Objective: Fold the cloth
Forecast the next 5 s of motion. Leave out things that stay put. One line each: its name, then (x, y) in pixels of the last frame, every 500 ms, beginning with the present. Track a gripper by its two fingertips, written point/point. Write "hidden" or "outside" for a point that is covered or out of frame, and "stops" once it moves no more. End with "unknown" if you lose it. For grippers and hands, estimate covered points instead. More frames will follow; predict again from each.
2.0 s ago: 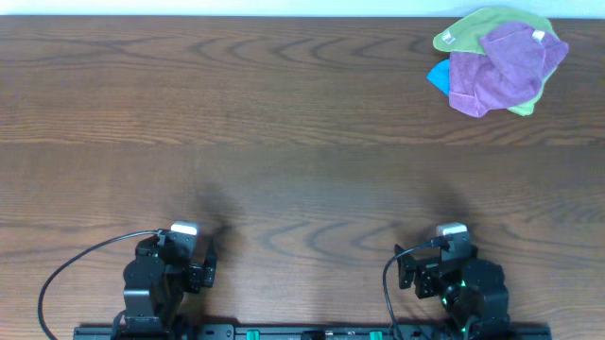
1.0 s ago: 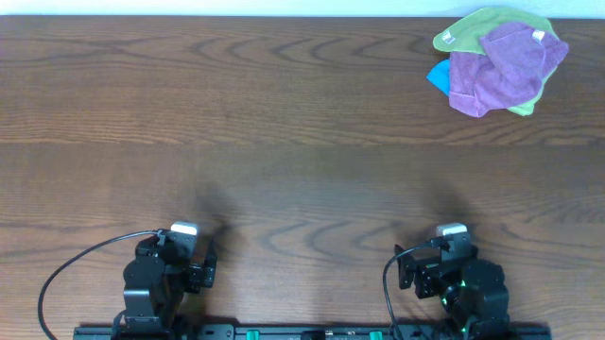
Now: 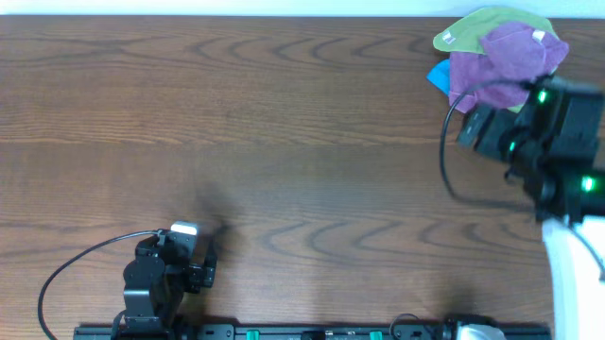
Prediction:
purple cloth with white tag: (520, 62) (520, 62) (520, 62) (495, 77) (465, 95) (418, 126) (343, 158) (265, 123) stops
robot's right gripper: (466, 114)/(518, 134) (517, 50)/(566, 73) (493, 74)/(534, 90) (508, 85)/(508, 85) (489, 61)/(489, 61) (443, 139)/(443, 139) (357, 162)/(357, 162) (284, 136)/(324, 118) (284, 140)/(315, 126) (282, 147)/(307, 140) (296, 142)/(296, 142)

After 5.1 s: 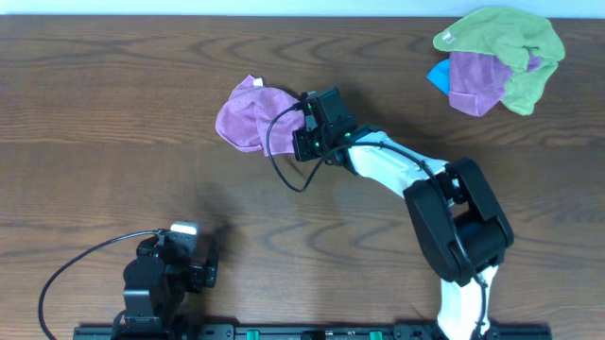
purple cloth with white tag: (265, 118) (295, 116) (332, 96) stops
robot's left gripper: (168, 233)/(213, 243) (179, 219)/(223, 224) (199, 226)/(234, 226) (199, 226)/(234, 226) (199, 218)/(232, 216) (204, 216)/(235, 207) (204, 213)/(234, 204) (204, 213)/(234, 204) (204, 211)/(234, 202) (206, 216)/(235, 205) (207, 217)/(236, 204)
robot's right gripper: (297, 141)/(297, 141) (331, 102)/(331, 102) (366, 45)/(366, 45) (340, 46)/(384, 38) (384, 91)/(420, 105) (373, 105)/(391, 117) (366, 111)/(382, 122) (369, 112)/(381, 120) (376, 118)/(376, 118) (395, 125)/(396, 125) (370, 99)/(387, 103)

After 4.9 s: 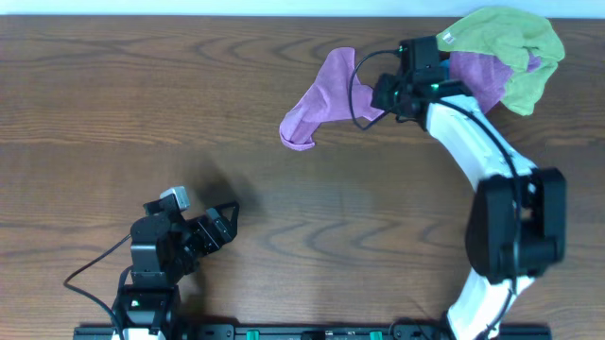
purple cloth with white tag: (329, 99) (329, 99) (328, 99) (326, 101) (333, 113) (345, 130) (352, 135) stops
robot's left gripper: (207, 217)/(236, 204) (209, 217)/(238, 205) (209, 217)/(238, 205) (209, 217)/(238, 205) (208, 211)/(237, 200) (208, 206)/(236, 195) (204, 205)/(232, 193) (213, 177)/(243, 157) (265, 171)/(296, 156) (287, 169)/(314, 152) (298, 167)/(323, 146)
robot's right gripper: (373, 93)/(390, 98) (376, 95)/(397, 96) (376, 102)/(395, 102) (371, 111)/(380, 111) (377, 106)/(377, 106) (381, 114)/(382, 114) (393, 134)/(427, 139) (410, 159)/(437, 166) (394, 176)/(416, 182) stops

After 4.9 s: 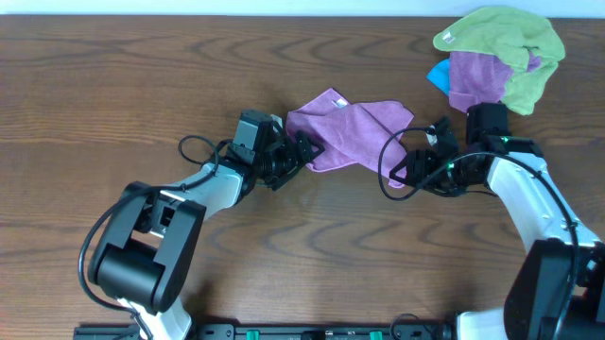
purple cloth with white tag: (352, 135) (352, 135) (352, 135) (352, 135) (352, 135) (352, 136) (351, 137) (351, 142) (351, 160) (347, 178) (346, 182)
robot's left gripper: (298, 169)/(323, 149) (302, 166)/(327, 145) (309, 165)/(322, 155) (316, 163)/(316, 163) (317, 165)/(318, 164) (321, 167)/(321, 167) (314, 163)/(315, 163) (303, 169)/(304, 169) (285, 186)/(285, 185) (280, 199)/(281, 199) (280, 200)/(280, 200)
robot's right gripper: (392, 174)/(412, 182) (391, 174)/(411, 182) (390, 173)/(409, 182) (393, 175)/(414, 183) (400, 185)/(418, 189) (395, 172)/(407, 174) (400, 173)/(404, 174) (400, 172)/(400, 172) (410, 188)/(410, 188) (401, 205)/(420, 214) (389, 245)/(410, 257)

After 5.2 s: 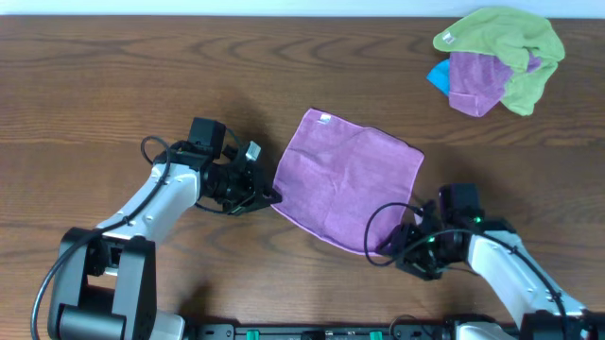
purple cloth with white tag: (346, 182) (346, 183) (339, 179) (344, 160) (346, 157) stops
robot's left gripper: (280, 200)/(280, 200) (280, 201)/(280, 200) (277, 209)/(277, 209) (275, 160)/(276, 160) (286, 134)/(286, 134) (286, 128)/(286, 127) (283, 126)/(284, 126) (266, 117)/(295, 108) (302, 141)/(303, 141) (296, 142)/(297, 142) (296, 142)/(297, 142)
robot's right gripper: (378, 250)/(396, 263) (380, 252)/(380, 252) (392, 220)/(392, 220) (409, 181)/(409, 181) (414, 161)/(414, 161) (412, 155)/(412, 155) (412, 153)/(417, 155) (406, 148)/(426, 157) (394, 173)/(415, 191) (387, 172)/(408, 191) (393, 168)/(400, 174)

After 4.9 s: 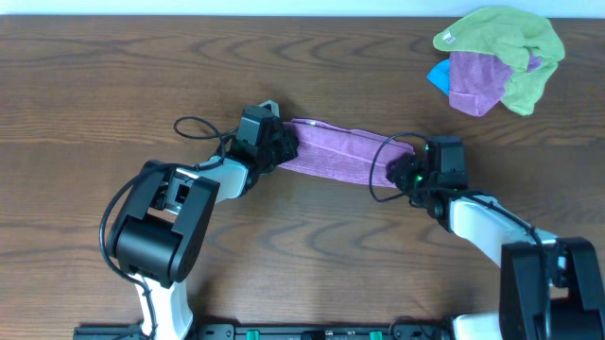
purple cloth with white tag: (345, 154) (342, 149) (333, 147) (319, 147) (308, 145) (300, 144) (293, 144) (292, 143) (292, 143) stops
robot's left gripper: (296, 142)/(297, 141) (296, 142)/(297, 142) (296, 142)/(297, 142) (296, 141)/(297, 141) (290, 136)/(291, 136) (265, 127)/(266, 127) (245, 128)/(246, 128) (242, 126)/(243, 125) (223, 128)/(237, 120) (237, 144)/(255, 130) (266, 163)/(280, 145)
robot's right gripper: (389, 166)/(403, 178) (394, 159)/(394, 159) (369, 133)/(369, 133) (336, 134)/(336, 134) (316, 127)/(316, 127) (299, 126)/(299, 126) (277, 134)/(277, 134) (265, 143)/(273, 140) (247, 159)/(280, 144) (321, 129)/(367, 122) (395, 153)/(449, 155)

